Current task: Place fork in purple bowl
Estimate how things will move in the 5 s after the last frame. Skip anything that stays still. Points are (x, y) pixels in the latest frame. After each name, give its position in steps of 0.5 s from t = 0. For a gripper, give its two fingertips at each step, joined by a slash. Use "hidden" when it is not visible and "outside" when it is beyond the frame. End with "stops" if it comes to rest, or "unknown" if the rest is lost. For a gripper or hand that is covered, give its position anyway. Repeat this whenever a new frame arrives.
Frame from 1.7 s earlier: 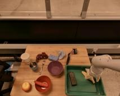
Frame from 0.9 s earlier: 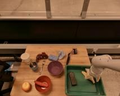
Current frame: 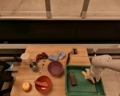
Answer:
robot's right gripper: (86, 77)/(98, 80) (86, 77)/(98, 80) (79, 72)/(91, 73) (66, 69)/(77, 66) (60, 69)/(71, 65) (62, 68)/(73, 65) (55, 65)/(65, 60) (44, 61)/(54, 56) (43, 61)/(53, 55) (43, 61)/(53, 56) (43, 61)/(52, 57)

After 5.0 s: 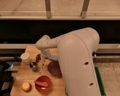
metal fork: (42, 68) (42, 68) (42, 68) (42, 68) (42, 68) (43, 67) (45, 62) (49, 55) (55, 52) (57, 54) (56, 60)
robot's right gripper: (43, 61)/(52, 57) (40, 62)/(49, 58) (39, 63)/(48, 59) (41, 62)/(46, 60) (43, 61)/(44, 61) (44, 60)/(45, 60) (46, 54)/(47, 54) (51, 48)/(51, 48) (57, 45)/(57, 45) (60, 46)/(61, 46) (60, 54)/(61, 54)

